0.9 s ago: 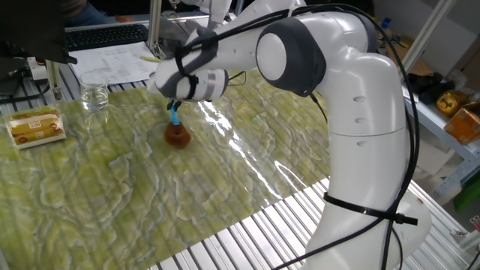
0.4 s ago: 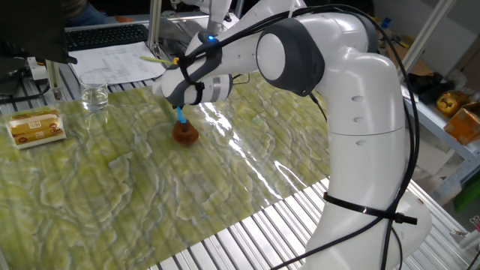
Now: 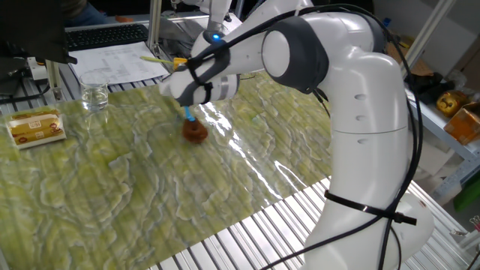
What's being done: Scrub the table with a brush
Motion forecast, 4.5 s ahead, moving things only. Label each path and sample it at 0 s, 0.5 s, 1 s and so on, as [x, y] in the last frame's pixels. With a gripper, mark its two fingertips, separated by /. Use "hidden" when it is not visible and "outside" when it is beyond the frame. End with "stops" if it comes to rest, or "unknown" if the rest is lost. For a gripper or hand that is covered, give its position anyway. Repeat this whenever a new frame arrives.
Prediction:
brush with blue handle and brown scouring head: [193, 126] [212, 121] [212, 121] [201, 124] [189, 127] [183, 129] [188, 129] [192, 129] [196, 129] [198, 129]
robot gripper: [183, 106]/[189, 107] [201, 105]/[207, 106] [202, 107]/[208, 108] [192, 108]/[198, 109] [181, 108]/[187, 109] [172, 109]/[181, 110] [169, 111]/[183, 111] [165, 112]/[186, 111] [161, 113]/[188, 112] [160, 114]/[189, 113]

